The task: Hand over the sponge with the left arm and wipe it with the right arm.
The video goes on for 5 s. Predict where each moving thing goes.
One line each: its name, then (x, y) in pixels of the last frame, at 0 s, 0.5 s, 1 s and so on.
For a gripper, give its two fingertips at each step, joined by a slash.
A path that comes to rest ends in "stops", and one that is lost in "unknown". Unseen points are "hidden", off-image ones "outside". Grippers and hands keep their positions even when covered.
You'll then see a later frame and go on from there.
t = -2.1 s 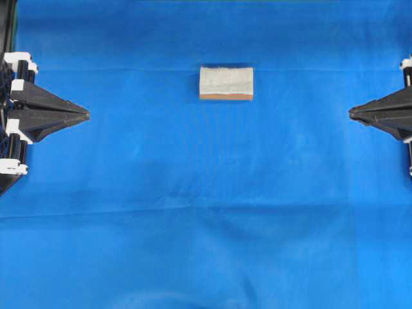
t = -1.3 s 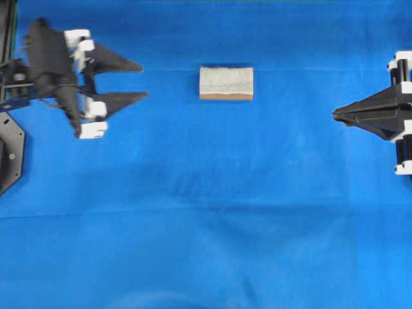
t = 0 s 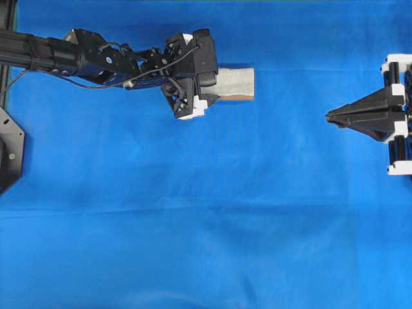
grey and orange sponge: (227, 83) (225, 89) (221, 98) (221, 125) (221, 126) (220, 126) (218, 127) (218, 128) (225, 127) (234, 126) (235, 137)
robot's left gripper: (213, 62)/(219, 100) (212, 76)/(215, 93) (209, 89)/(212, 108) (210, 116)/(213, 135) (210, 116)/(213, 135) (209, 117)/(212, 136) (208, 119)/(211, 135) (209, 120)/(212, 138) (186, 106)/(190, 145) (168, 103)/(171, 143) (168, 103)/(171, 143)
robot's right gripper: (333, 124)/(332, 110) (332, 125)/(331, 111) (322, 126)/(322, 112) (301, 132)/(300, 105) (270, 149)/(269, 98) (235, 148)/(236, 101) (226, 148)/(228, 103) (228, 135)/(229, 117) (240, 134)/(240, 116) (244, 134)/(244, 116) (244, 146)/(244, 129)

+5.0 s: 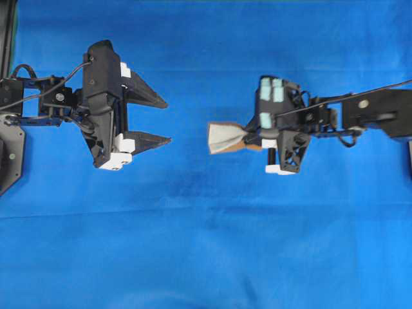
grey and orange sponge: (235, 137) (232, 144) (235, 89) (231, 117) (228, 145) (225, 162) (225, 161) (225, 159) (227, 145) (229, 131) (229, 127)
robot's right gripper: (244, 145)/(244, 129) (238, 147)/(239, 132) (242, 96)/(245, 81) (238, 115)/(241, 100) (236, 178)/(236, 162) (239, 136)/(241, 121) (246, 96)/(250, 82) (236, 171)/(236, 156) (236, 183)/(235, 167) (237, 133)/(239, 117) (236, 134)/(238, 119)

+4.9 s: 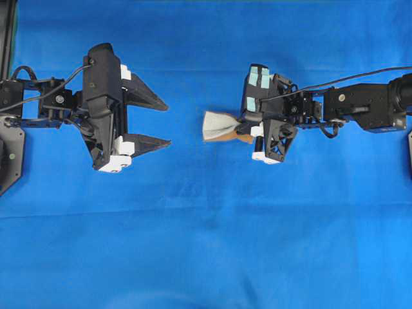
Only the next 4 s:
robot's left gripper: (168, 106)/(171, 145) (168, 106)/(170, 145) (168, 106)/(170, 145) (168, 106)/(171, 145) (168, 106)/(170, 146) (144, 97)/(145, 139) (88, 95)/(85, 141) (62, 110)/(56, 154) (64, 115)/(59, 157)
robot's right gripper: (236, 134)/(238, 119) (235, 152)/(238, 113) (235, 146)/(238, 105) (243, 133)/(246, 87) (246, 134)/(249, 87) (277, 130)/(280, 79) (335, 126)/(338, 72) (361, 141)/(362, 92) (361, 146)/(361, 100)

